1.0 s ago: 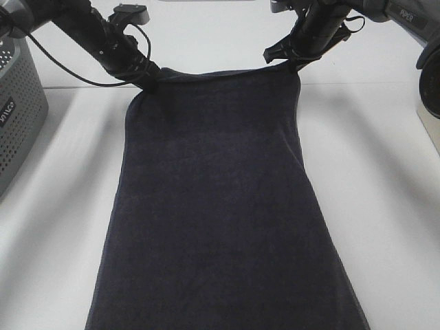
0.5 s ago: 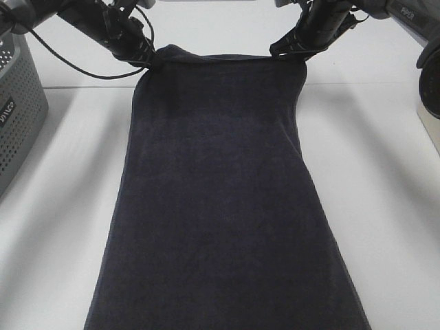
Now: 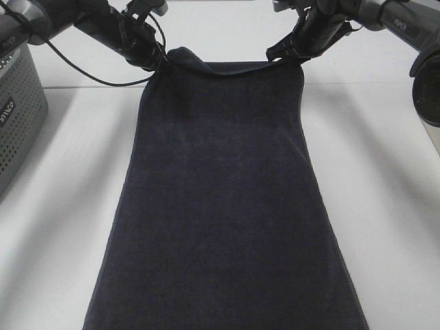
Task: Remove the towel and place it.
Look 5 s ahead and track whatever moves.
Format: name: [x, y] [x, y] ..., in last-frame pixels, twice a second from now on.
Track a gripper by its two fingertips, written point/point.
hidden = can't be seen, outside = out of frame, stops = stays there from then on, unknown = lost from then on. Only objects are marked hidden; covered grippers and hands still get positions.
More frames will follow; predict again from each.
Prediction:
dark navy towel: [223, 210] [221, 213] [220, 217] [220, 223] stops
left gripper: [164, 73]/[168, 67] [166, 80]/[171, 75] [169, 81]/[174, 76] [172, 76]/[178, 70] [172, 80]/[178, 74] outside outside outside outside outside outside
right gripper: [286, 61]/[294, 65] [279, 66]/[287, 69] [270, 67]/[281, 71] [264, 63]/[280, 72] [277, 67]/[292, 80] outside outside outside outside outside outside

